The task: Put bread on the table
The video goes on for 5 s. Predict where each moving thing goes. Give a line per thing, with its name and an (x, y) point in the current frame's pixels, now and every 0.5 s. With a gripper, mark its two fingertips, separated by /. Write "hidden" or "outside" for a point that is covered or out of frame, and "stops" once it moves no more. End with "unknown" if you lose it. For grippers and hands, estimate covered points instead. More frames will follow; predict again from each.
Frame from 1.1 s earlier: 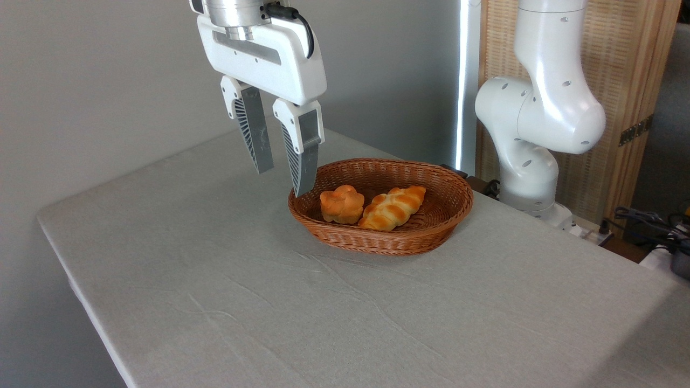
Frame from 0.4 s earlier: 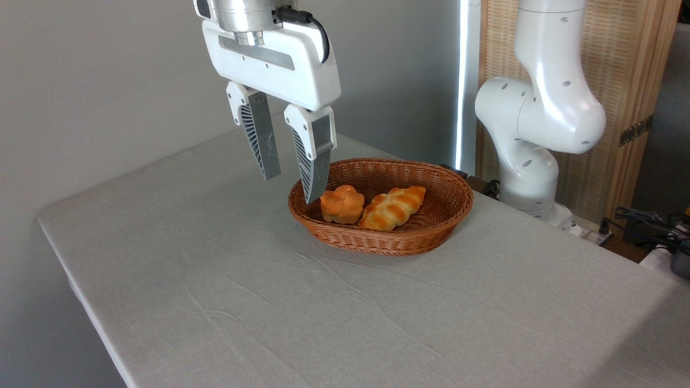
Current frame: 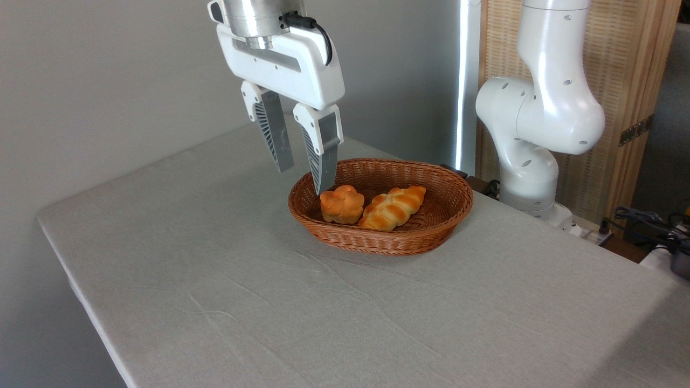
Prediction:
flower-shaped muffin bread: (342, 205) (342, 205) (342, 205) (342, 205) (341, 207) (340, 207) (340, 198) (316, 193) (265, 215) (248, 254) (243, 262)
robot gripper: (325, 192)/(286, 169) (334, 178)/(312, 158) (334, 200)/(327, 180) (344, 205)/(337, 189) (343, 217)/(339, 202) (342, 215)/(338, 201) (340, 203)/(336, 190) (315, 194)/(312, 181) (263, 214)/(262, 200) (245, 254)/(246, 239) (247, 254)/(245, 237)

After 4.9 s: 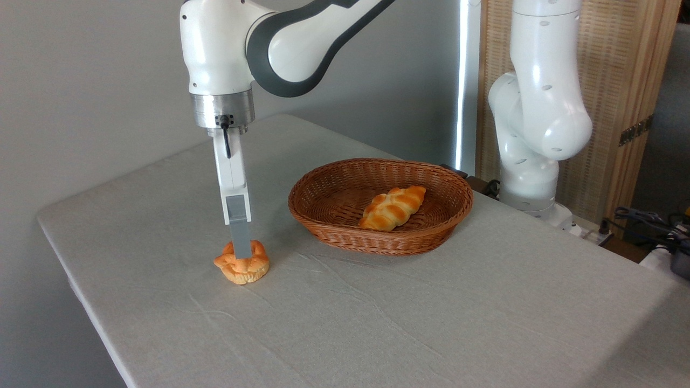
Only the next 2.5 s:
robot gripper: (243, 259)/(244, 242) (265, 234)/(251, 214) (287, 209)/(259, 185) (298, 194)/(260, 168) stops

